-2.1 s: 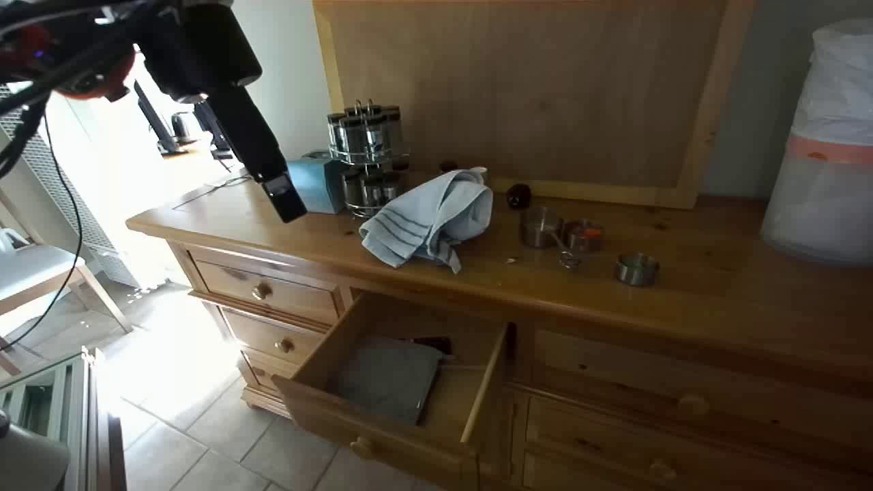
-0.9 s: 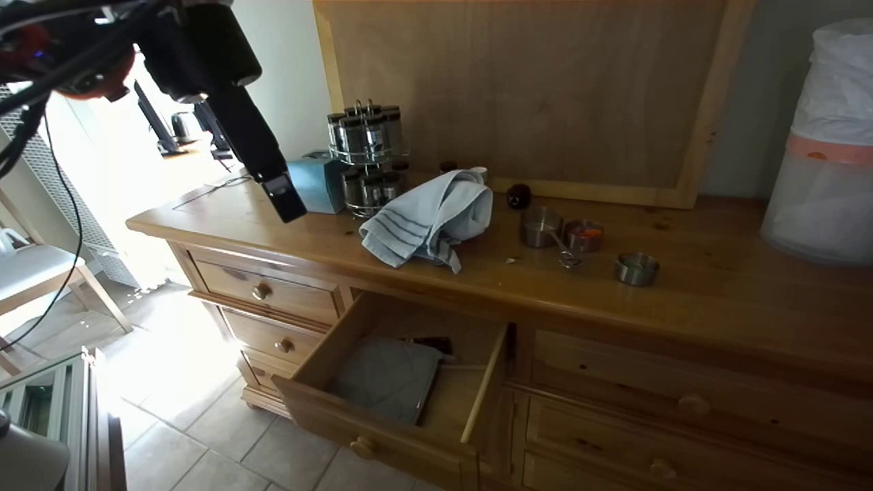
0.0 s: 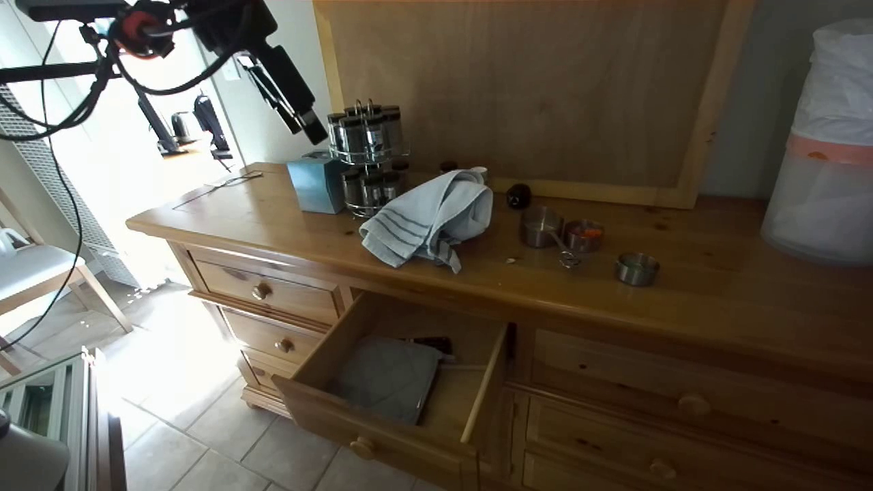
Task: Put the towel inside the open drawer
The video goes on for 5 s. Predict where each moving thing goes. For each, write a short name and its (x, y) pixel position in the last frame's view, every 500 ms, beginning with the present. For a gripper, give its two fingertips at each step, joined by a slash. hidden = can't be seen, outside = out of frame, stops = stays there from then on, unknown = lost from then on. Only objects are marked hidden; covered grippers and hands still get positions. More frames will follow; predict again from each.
white towel with blue stripes: (431, 220) (431, 220) (431, 220) (431, 220) (431, 220) (431, 220) (429, 220) (428, 220) (425, 217) (420, 211) (415, 202)
gripper: (321, 141)/(302, 132) (389, 122)/(358, 120) (421, 137)/(388, 136) (434, 171)/(403, 166) (442, 189)/(411, 183) (449, 186)/(419, 180) (449, 191)/(431, 187) (433, 190)/(431, 189) (429, 177)/(426, 176) (411, 139)/(408, 138) (383, 108)/(380, 108)

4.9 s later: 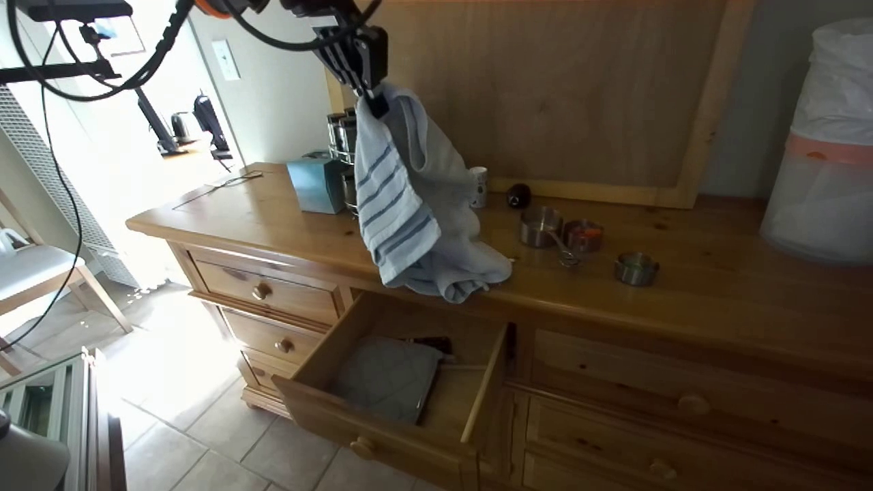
white towel with blue stripes: (416, 206) (405, 181) (368, 198) (339, 269) (356, 301) (358, 340) (355, 381) (356, 408) (360, 416) stops
gripper: (383, 115)/(380, 114) (379, 62)/(375, 62) (319, 77)/(316, 77) (316, 165)/(314, 164) (339, 216)/(337, 214) (335, 287)/(333, 285) (328, 374)/(327, 371) (328, 455)/(327, 450) (321, 473)/(320, 469) (327, 482)/(320, 464) (391, 346)/(369, 329)

